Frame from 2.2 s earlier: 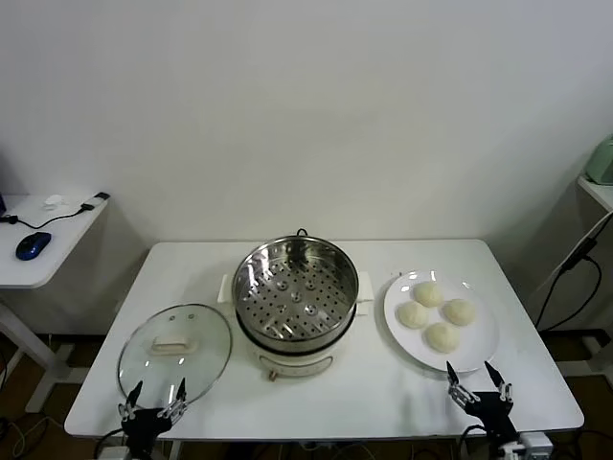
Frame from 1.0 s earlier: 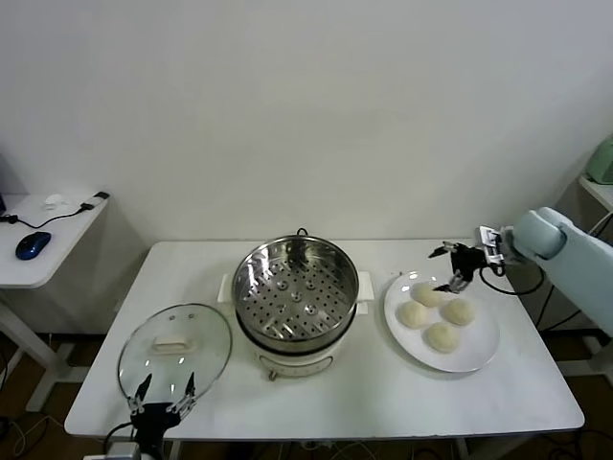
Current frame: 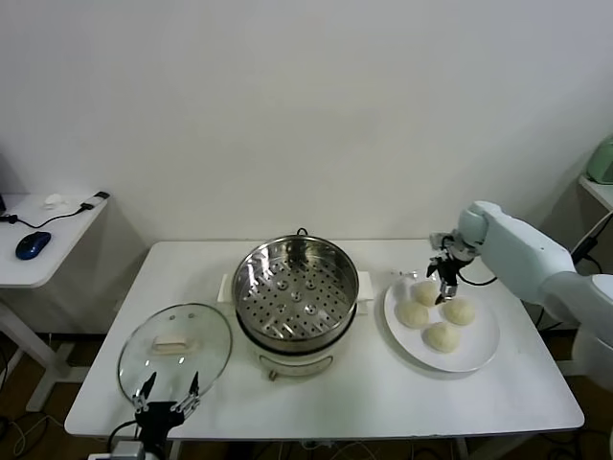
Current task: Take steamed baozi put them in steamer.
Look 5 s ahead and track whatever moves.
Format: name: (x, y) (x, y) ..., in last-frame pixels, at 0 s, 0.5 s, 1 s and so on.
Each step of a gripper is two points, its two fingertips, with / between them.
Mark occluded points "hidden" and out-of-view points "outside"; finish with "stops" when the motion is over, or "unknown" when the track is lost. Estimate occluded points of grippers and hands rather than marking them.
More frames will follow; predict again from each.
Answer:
white baozi: (428, 293) (428, 285) (428, 276) (352, 261) (304, 257) (299, 268) stops
white baozi: (413, 314) (413, 314) (413, 314) (413, 314) (413, 314) (413, 314) (413, 314) (413, 314) (413, 314) (413, 312) (411, 298)
robot's right gripper: (429, 280)/(435, 307) (428, 283)/(433, 305) (418, 251)/(425, 272) (315, 221)/(336, 240) (292, 261)/(319, 270) (289, 265)/(313, 273) (281, 259)/(313, 271) (343, 217)/(372, 240) (417, 266)/(432, 297) (420, 294)/(426, 325) (415, 299)/(419, 328)

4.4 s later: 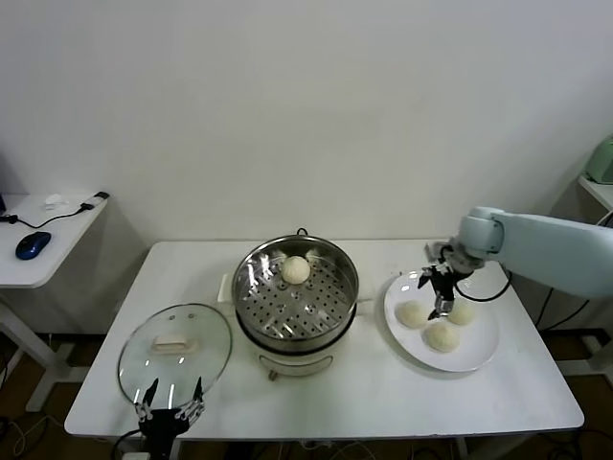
white baozi: (413, 314) (412, 301) (410, 287) (409, 274) (326, 271) (271, 278) (262, 295) stops
robot's left gripper: (156, 381)/(198, 379) (152, 381)/(194, 378) (151, 380)/(194, 377) (156, 376)/(198, 374) (164, 369)/(206, 367) (169, 372)/(211, 371) (170, 373)/(212, 371) (169, 373)/(211, 371) (169, 374)/(211, 373) stops
robot's right gripper: (421, 291)/(429, 323) (416, 298)/(420, 328) (415, 302)/(419, 326) (405, 253)/(409, 278) (308, 234)/(311, 263) (274, 275)/(276, 303) (264, 278)/(265, 310) (331, 243)/(340, 276) (433, 283)/(445, 316) (446, 316)/(456, 349) (444, 323)/(451, 352)

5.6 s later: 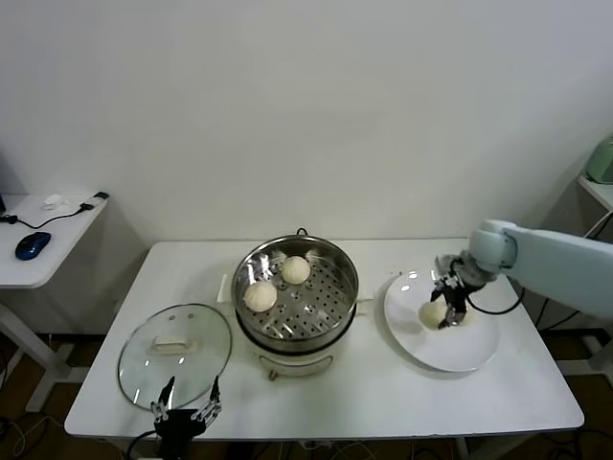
white baozi: (434, 315) (366, 288) (315, 290) (298, 319) stops
white baozi: (459, 311) (459, 311) (459, 311) (459, 311) (459, 311) (459, 311) (459, 311) (459, 310) (459, 307) (406, 262) (342, 259)
robot's right gripper: (433, 298)/(440, 324) (355, 234)/(375, 259) (298, 291)/(329, 303) (282, 317)/(314, 324) (292, 286)/(330, 298) (418, 238)/(444, 267) (462, 276)/(476, 307) (460, 295)/(469, 325) (459, 295)/(465, 319) (410, 236)/(416, 262) (333, 249)/(338, 278)

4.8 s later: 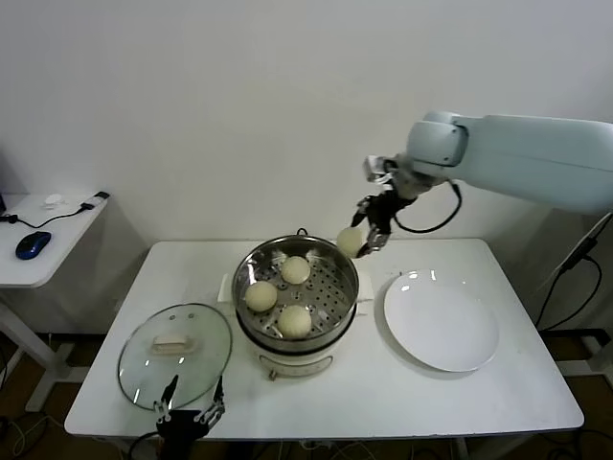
white baozi: (351, 241) (327, 285) (326, 288) (325, 290) stops
robot's left gripper: (176, 378)/(219, 377) (173, 377)/(216, 377) (173, 375)/(217, 375) (173, 374)/(217, 374) (167, 360)/(211, 359) (157, 342)/(201, 341) (142, 335)/(188, 337) (131, 330)/(168, 343) (147, 334)/(166, 353) (150, 325)/(162, 345) (152, 321)/(163, 341)
robot's right gripper: (354, 232)/(359, 260) (331, 272)/(336, 300) (328, 278)/(332, 308) (319, 256)/(322, 289) (331, 163)/(316, 193) (420, 176)/(392, 195) (473, 273)/(441, 277) (474, 324)/(440, 324) (478, 331)/(443, 331) (484, 335)/(448, 334) (483, 334)/(446, 334)

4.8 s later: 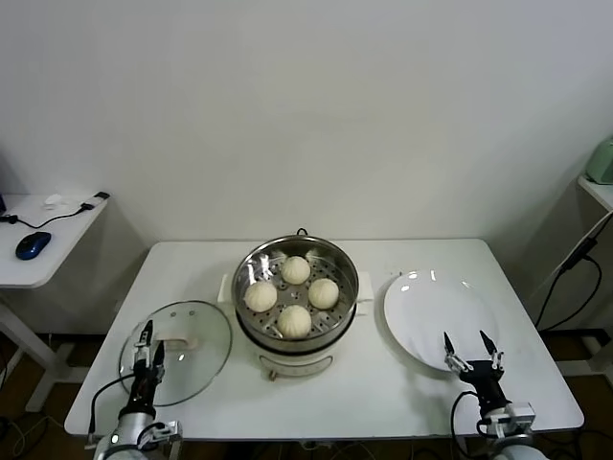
glass lid with white handle: (175, 353) (176, 351) (173, 349) (166, 342) (156, 312) (186, 278) (249, 279) (293, 283) (294, 287) stops
robot's left gripper: (150, 323)/(162, 342) (155, 318)/(166, 338) (159, 322)/(165, 334) (160, 323)/(161, 325) (132, 291)/(134, 293) (159, 249)/(161, 251) (230, 249)/(231, 251) (278, 253)/(279, 255) (287, 257)/(288, 259) (282, 260)/(282, 262) (280, 261)/(282, 271)
robot's right gripper: (484, 335)/(447, 335) (482, 333)/(446, 333) (481, 333)/(445, 333) (484, 329)/(447, 329) (488, 326)/(450, 326) (487, 323)/(449, 324) (493, 326)/(454, 327) (502, 327)/(463, 327) (503, 326)/(464, 325) (502, 327)/(462, 325) (498, 324)/(458, 324)

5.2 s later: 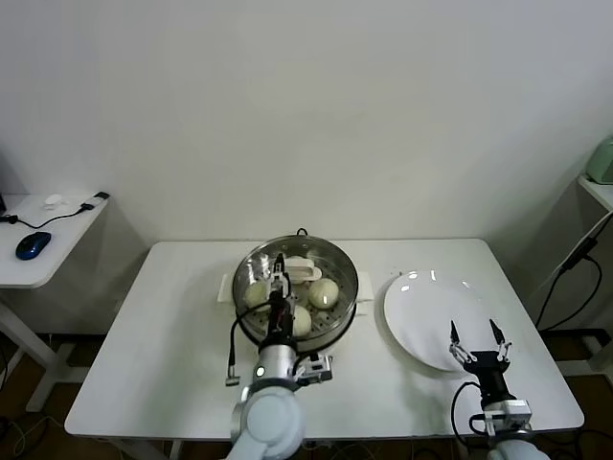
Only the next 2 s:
robot's left gripper: (280, 259)/(284, 274) (241, 250)/(270, 274) (163, 281)/(206, 291) (154, 319)/(193, 321) unknown
robot's right gripper: (495, 324)/(456, 324) (489, 328)/(450, 327) (486, 328)/(448, 327) (485, 333)/(447, 332) unknown

